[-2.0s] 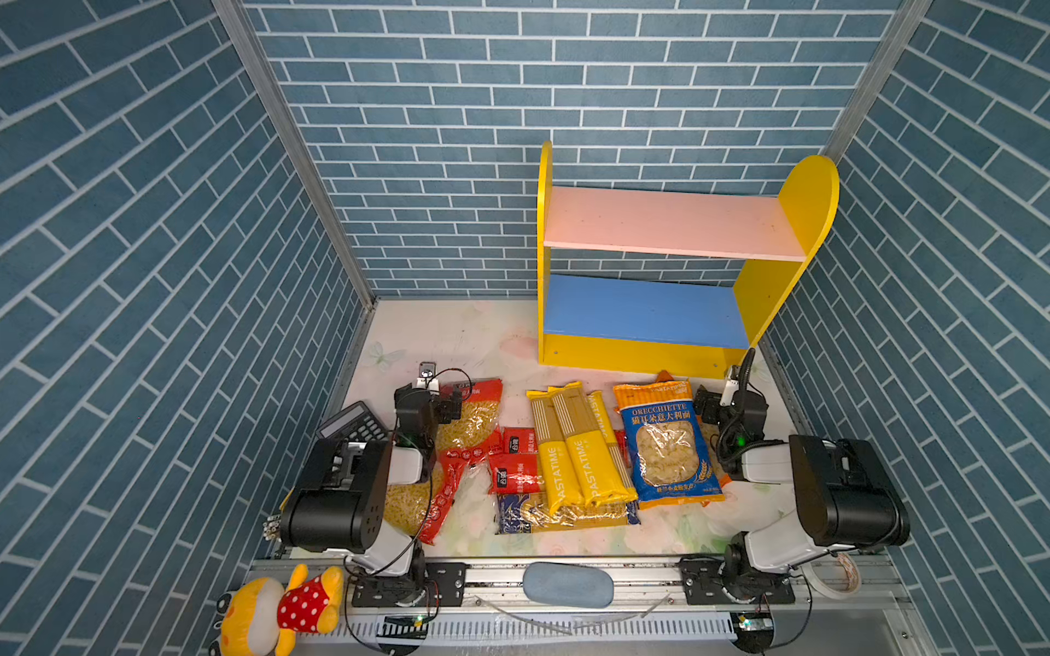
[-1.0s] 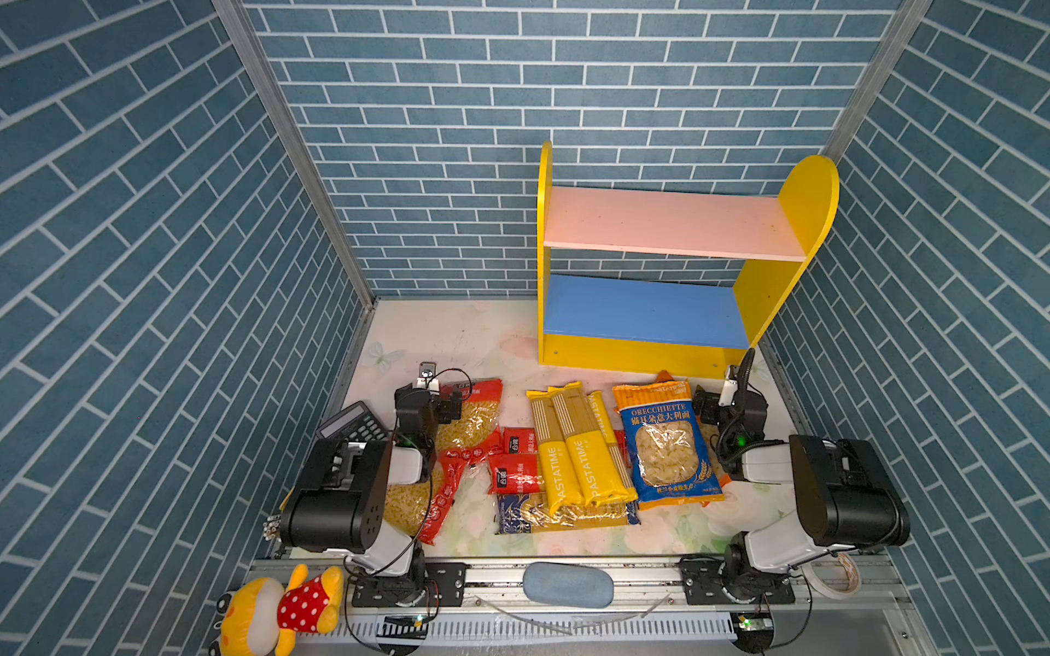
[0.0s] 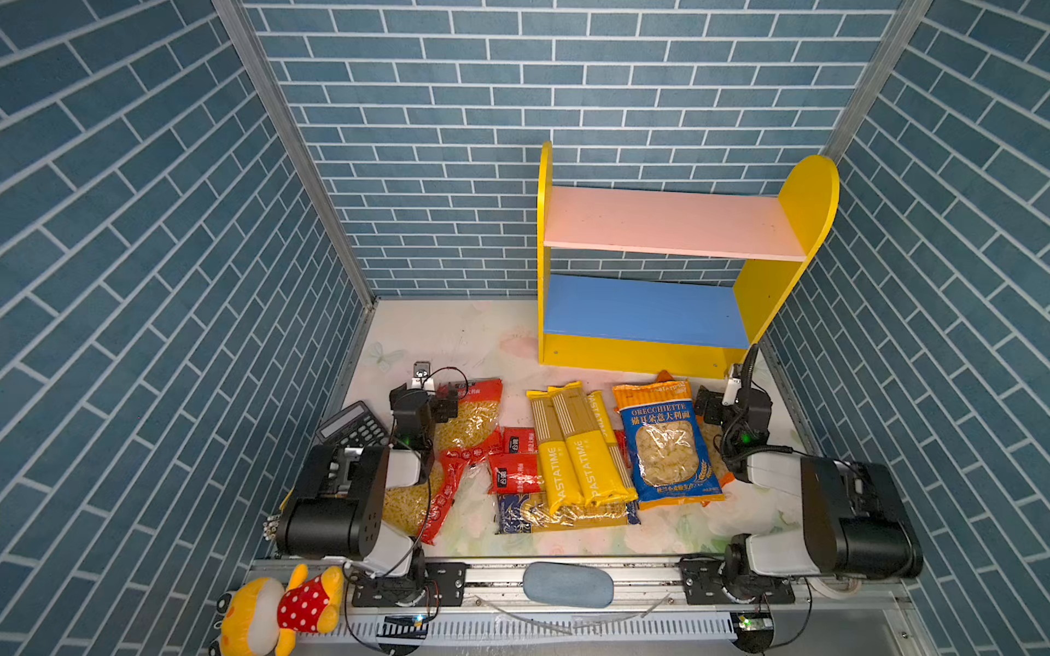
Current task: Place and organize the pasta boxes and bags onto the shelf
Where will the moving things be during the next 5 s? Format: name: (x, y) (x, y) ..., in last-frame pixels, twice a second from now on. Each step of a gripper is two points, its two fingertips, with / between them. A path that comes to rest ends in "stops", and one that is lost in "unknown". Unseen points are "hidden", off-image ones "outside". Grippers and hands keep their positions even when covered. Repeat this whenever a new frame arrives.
yellow spaghetti bag: (586, 443) (586, 443) (586, 443) (586, 443) (586, 443) (586, 443) (586, 443) (583, 440) (582, 425) (573, 408) (566, 396)
robot's left gripper: (409, 385)/(449, 385) (386, 378)/(430, 361) (404, 360)/(439, 348) (453, 390)/(498, 387) (510, 405)/(540, 405) (567, 432)/(585, 429) (569, 446)/(583, 441) (570, 444)/(577, 441) (543, 413)/(557, 403) (543, 385)/(560, 374) (561, 372)/(567, 368)
robot's right gripper: (701, 388)/(741, 394) (733, 362)/(765, 382) (672, 395)/(696, 408) (636, 409)/(662, 418) (625, 419)/(638, 424) (596, 433)/(610, 441) (588, 441)/(603, 450) (585, 442)/(591, 448) (586, 434)/(588, 436) (576, 406)/(577, 408) (571, 403)/(572, 404)

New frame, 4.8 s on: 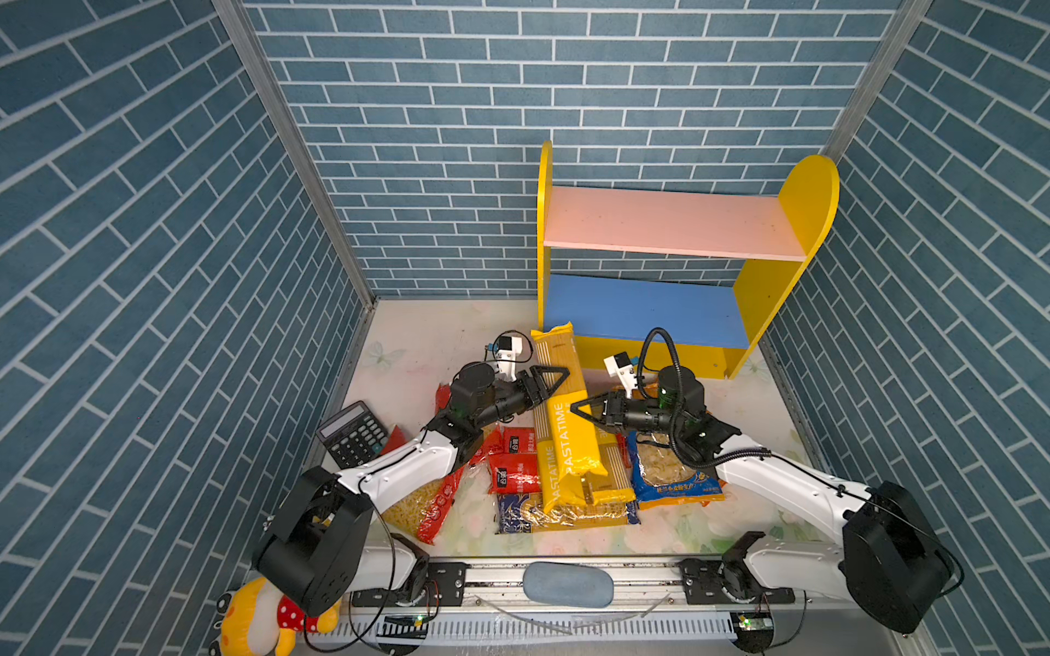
yellow spaghetti bag: (568, 402) (565, 386) (568, 352) (572, 316) (583, 253) (585, 206) (571, 206) stops
robot's left gripper: (558, 380)/(568, 373) (565, 360)/(567, 358) (561, 319)/(564, 317) (566, 291)/(573, 286) (552, 296)/(567, 292) (531, 343)/(549, 339) (535, 353)/(554, 349) (540, 360)/(559, 356) stops
robot's right gripper: (572, 408)/(573, 409) (570, 395)/(573, 400) (570, 393)/(573, 397) (579, 371)/(580, 371) (597, 307)/(598, 310) (580, 237)/(581, 242) (563, 227)/(569, 243) (574, 246)/(577, 252) (585, 246)/(585, 246) (581, 249)/(581, 249) (575, 249)/(579, 259)

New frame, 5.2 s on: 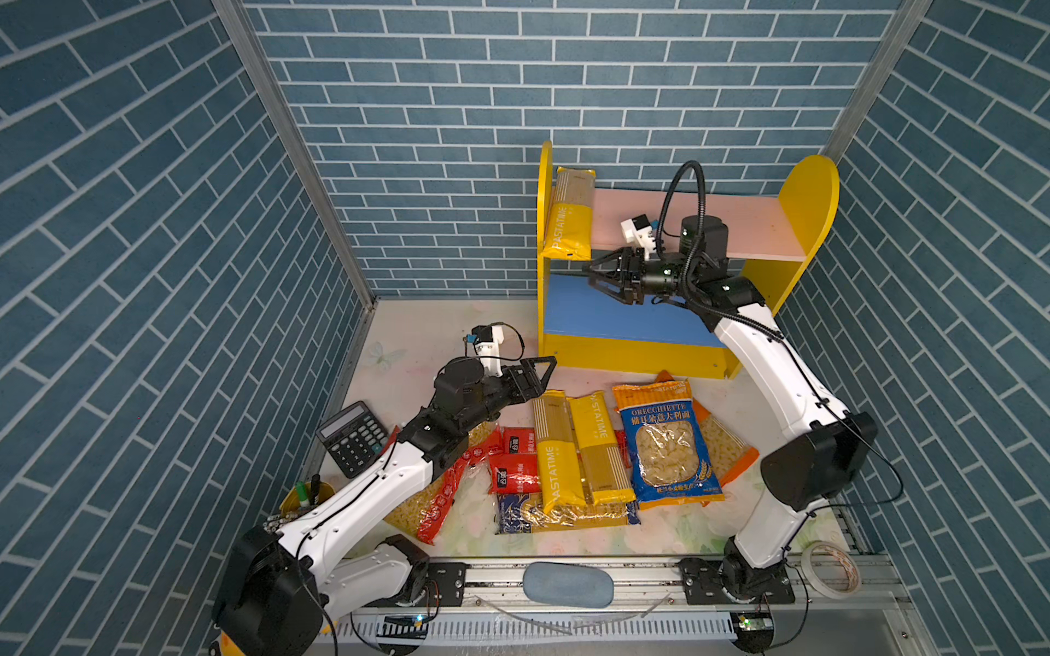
yellow spaghetti bag: (600, 448) (600, 448) (600, 448) (586, 441) (582, 420) (579, 399) (571, 392) (568, 392) (566, 358) (560, 339) (562, 314)
robot's left gripper: (530, 367)/(555, 360) (550, 420)/(579, 419) (556, 436)/(584, 435) (556, 436)/(579, 433) (531, 409)/(554, 402) (543, 385)/(564, 380) (564, 372)/(574, 371) (567, 367)/(571, 367) (567, 332)/(571, 333) (565, 331)/(573, 331) (545, 320)/(558, 326)
robot's right gripper: (584, 268)/(589, 280) (586, 409)/(600, 416) (598, 444)/(618, 450) (587, 438)/(594, 442) (592, 424)/(594, 426) (587, 402)/(588, 401) (579, 397)/(580, 396) (577, 395)/(580, 393) (578, 401)/(581, 399) (578, 399)/(578, 398) (592, 347)/(592, 346)

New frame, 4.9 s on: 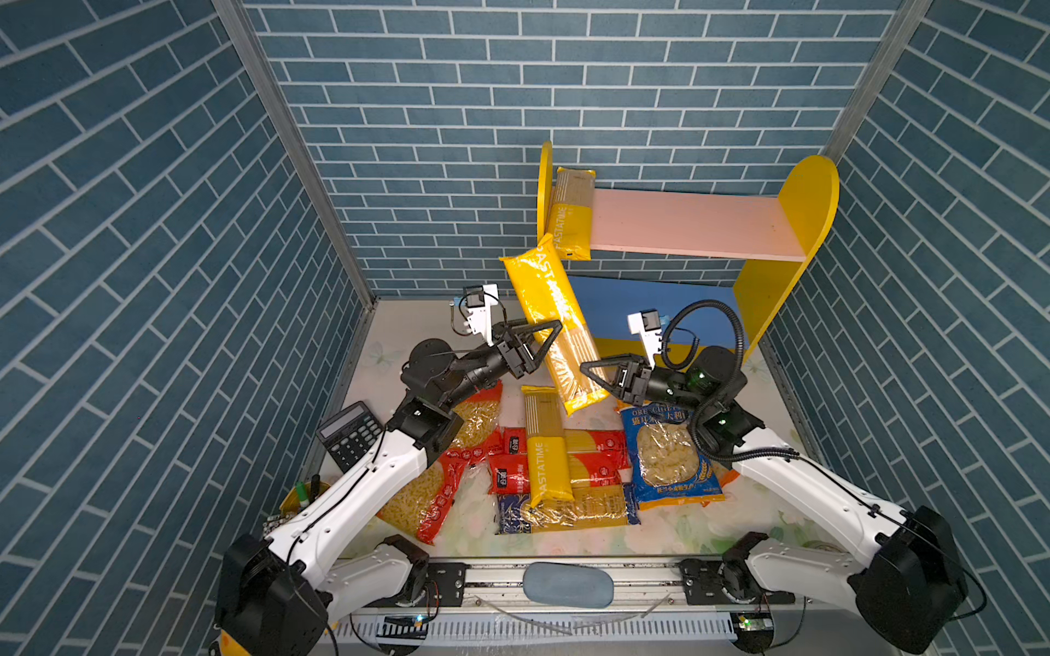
yellow spaghetti bag: (555, 325) (593, 271) (632, 218) (614, 215) stops
robot's left gripper: (547, 319)/(560, 324) (545, 332)/(559, 338) (565, 354)/(581, 360) (572, 360)/(589, 366) (572, 363)/(589, 370) (568, 364)/(586, 371) (523, 400)/(550, 399) (519, 441)/(539, 436) (530, 446)/(540, 443) (530, 445)/(537, 443) (509, 415)/(525, 410)
robot's right gripper: (583, 365)/(583, 363) (621, 276)/(623, 277) (634, 235)/(635, 240) (616, 229)/(617, 234) (611, 221)/(616, 239) (630, 244)/(635, 267) (614, 357)/(624, 370) (567, 422)/(580, 431) (550, 437)/(563, 446) (548, 437)/(551, 440) (553, 426)/(554, 427)

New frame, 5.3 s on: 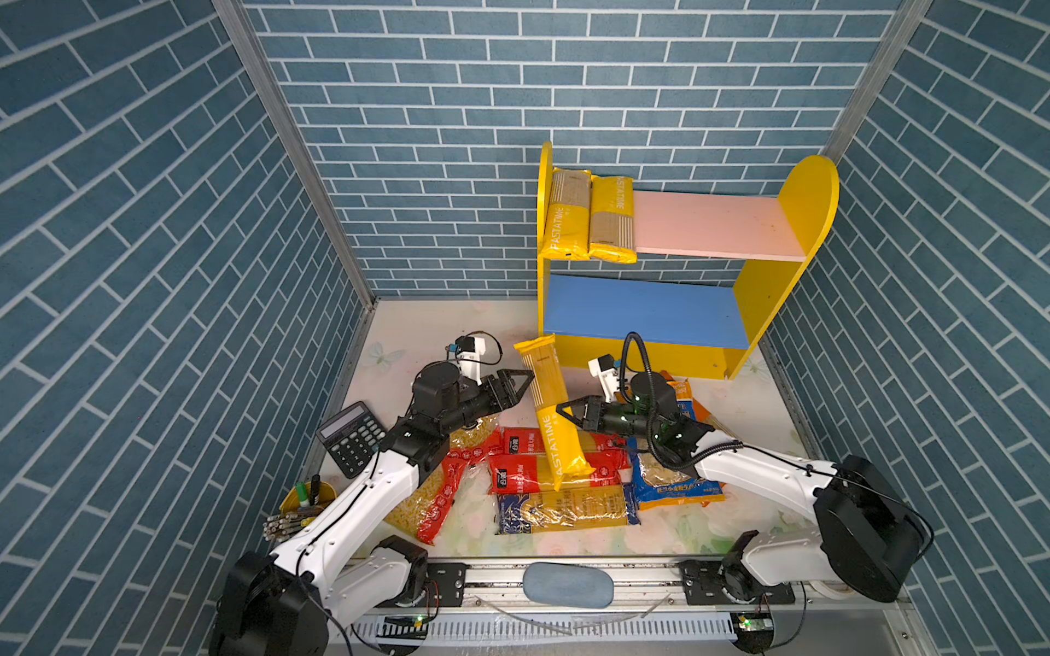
yellow spaghetti bag: (555, 410) (555, 387) (552, 380) (549, 372) (546, 368) (530, 355) (515, 335) (508, 317) (500, 299) (519, 274) (558, 243)
robot's left gripper: (515, 381)/(532, 374) (531, 362)/(543, 356) (526, 368)/(541, 364) (536, 358)/(546, 357) (541, 347)/(545, 345) (533, 339)/(537, 338) (496, 298)/(500, 297) (493, 276)/(496, 275) (494, 275)/(496, 274) (483, 274)/(492, 271) (482, 274)/(492, 271)
robot's right gripper: (557, 408)/(558, 408) (557, 388)/(557, 388) (560, 379)/(560, 380) (553, 376)/(553, 376) (553, 368)/(553, 369) (557, 371)/(559, 375) (548, 382)/(552, 385) (535, 354)/(535, 356) (528, 349)/(527, 349) (527, 341)/(527, 341) (578, 293)/(579, 294)

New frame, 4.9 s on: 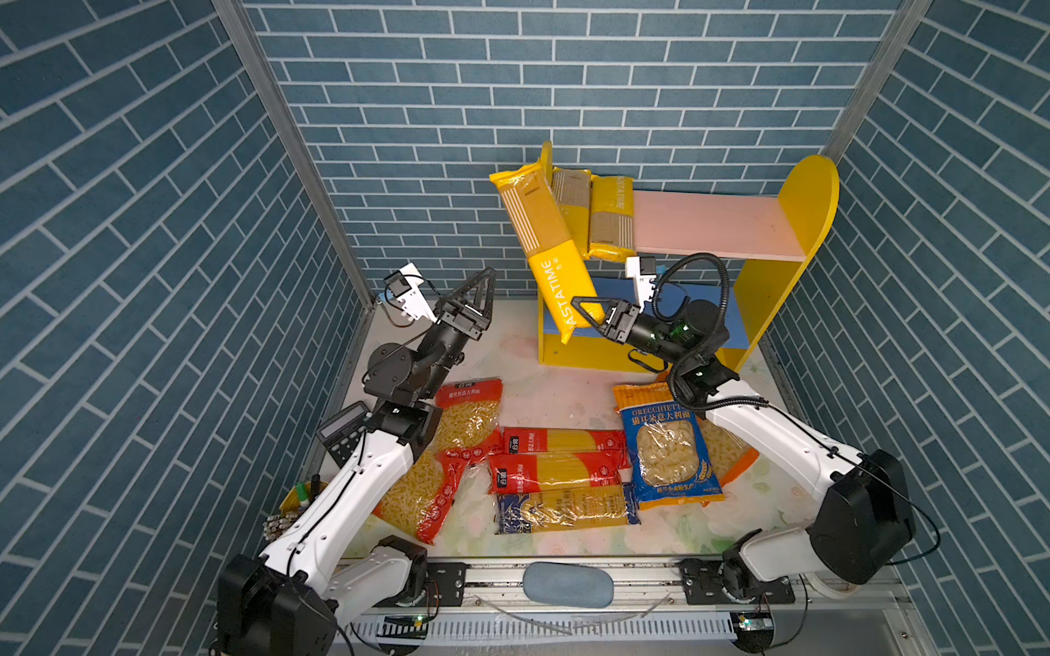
yellow spaghetti bag: (548, 249) (597, 218) (682, 213) (671, 216) (657, 215) stops
robot's left gripper: (482, 273)/(492, 270) (489, 292)/(500, 288) (534, 330)/(550, 328) (552, 349)/(569, 348) (554, 352)/(571, 350) (556, 355)/(572, 353) (554, 362)/(571, 360) (556, 394)/(578, 394) (548, 431)/(572, 434) (509, 424)/(535, 423) (479, 421)/(502, 413)
robot's right gripper: (572, 301)/(572, 301) (616, 272)/(616, 273) (680, 250)/(681, 255) (672, 237)/(673, 244) (658, 235)/(659, 241) (655, 227)/(656, 247) (659, 262)/(660, 283) (633, 324)/(639, 338) (588, 442)/(602, 448) (576, 510)/(595, 490) (581, 526)/(591, 491)

